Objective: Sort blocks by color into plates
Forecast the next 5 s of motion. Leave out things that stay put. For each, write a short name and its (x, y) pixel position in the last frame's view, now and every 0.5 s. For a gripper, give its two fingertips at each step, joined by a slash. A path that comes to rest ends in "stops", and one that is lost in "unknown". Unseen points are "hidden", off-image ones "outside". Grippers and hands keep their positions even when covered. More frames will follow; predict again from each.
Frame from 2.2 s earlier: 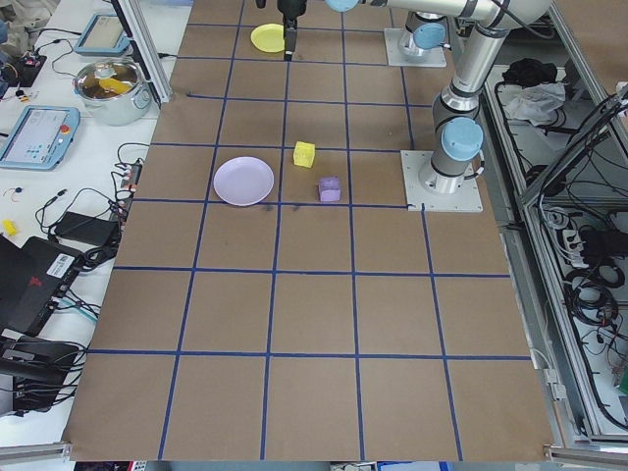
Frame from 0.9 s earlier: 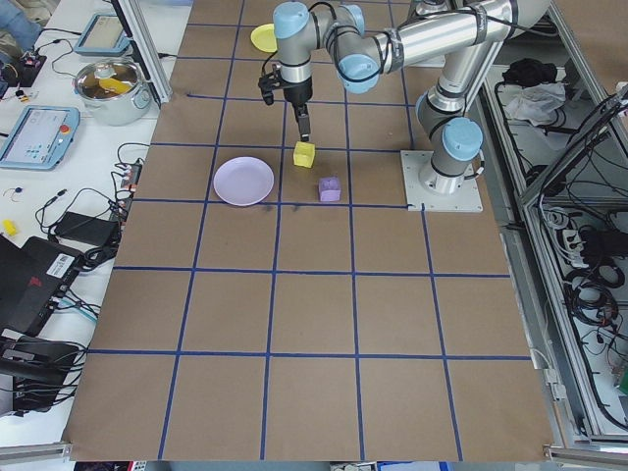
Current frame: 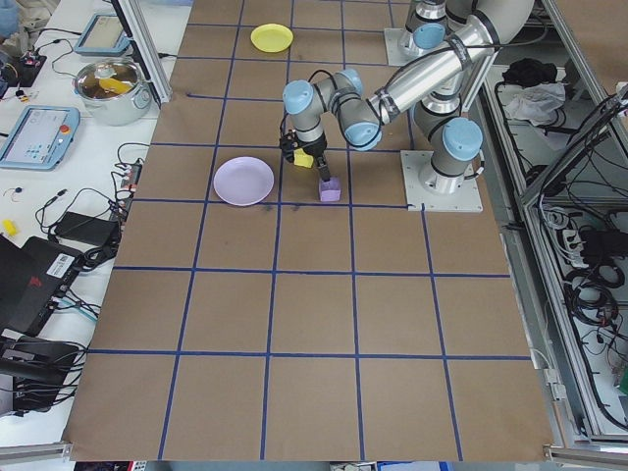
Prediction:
purple block: (330, 189) (330, 189) (331, 190) (332, 190) (333, 191) (333, 191) (331, 190) (329, 188) (311, 183) (280, 174) (251, 166)
left gripper: (326, 182)/(325, 174) (324, 187)/(324, 180) (326, 195)/(326, 186) (327, 203)/(329, 192) (328, 203)/(330, 193) (329, 201)/(330, 192) (328, 198)/(328, 189) (326, 196)/(327, 187) (308, 190)/(309, 182) (274, 182)/(278, 176) (242, 175)/(249, 170)

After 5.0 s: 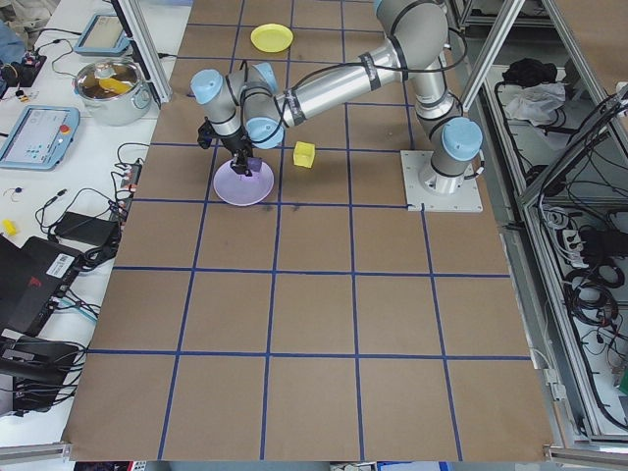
purple block: (251, 166) (245, 169) (239, 173) (236, 174) stops
yellow block: (304, 154) (304, 154) (304, 154) (304, 154) (304, 154) (304, 154) (304, 154) (304, 154) (304, 153) (305, 140) (306, 126)
left gripper: (242, 175)/(249, 170) (237, 178)/(244, 173) (231, 181)/(238, 176) (243, 170)/(250, 168) (260, 156)/(267, 156) (278, 142)/(284, 144) (289, 149)/(294, 152) (293, 156)/(299, 157) (297, 159)/(302, 158) (300, 145)/(303, 141) (303, 130)/(304, 124)

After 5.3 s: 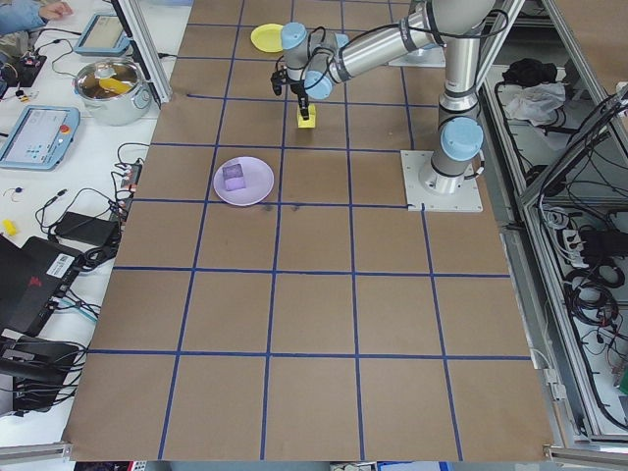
yellow block: (306, 117) (309, 100) (312, 83) stops
left gripper: (305, 120)/(305, 112) (309, 102)/(308, 95) (312, 85)/(311, 78) (308, 80)/(308, 73) (302, 79)/(303, 73) (296, 68)/(297, 63) (289, 49)/(290, 44) (282, 30)/(284, 25) (278, 33)/(280, 27) (277, 52)/(279, 45) (274, 45)/(276, 38)
right gripper: outside outside outside outside outside outside outside (304, 58)/(306, 51) (305, 65)/(306, 58) (306, 79)/(305, 71) (307, 80)/(305, 72)

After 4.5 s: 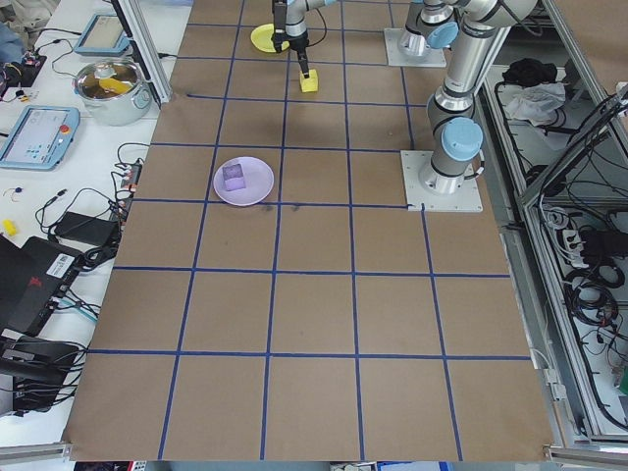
yellow block: (309, 80) (308, 80) (308, 80) (307, 79) (288, 49) (270, 20) (269, 27) (267, 35) stops
left gripper: (278, 52)/(280, 45) (274, 45)/(276, 39) (270, 38)/(272, 32) (266, 31)/(269, 26) (269, 32)/(272, 27) (273, 33)/(276, 27) stops
right gripper: (306, 79)/(305, 71) (306, 80)/(305, 72) (307, 81)/(306, 73) (307, 82)/(306, 74) (288, 52)/(287, 45) (269, 24)/(269, 17) (268, 26)/(268, 19) (268, 28)/(268, 21) outside outside outside

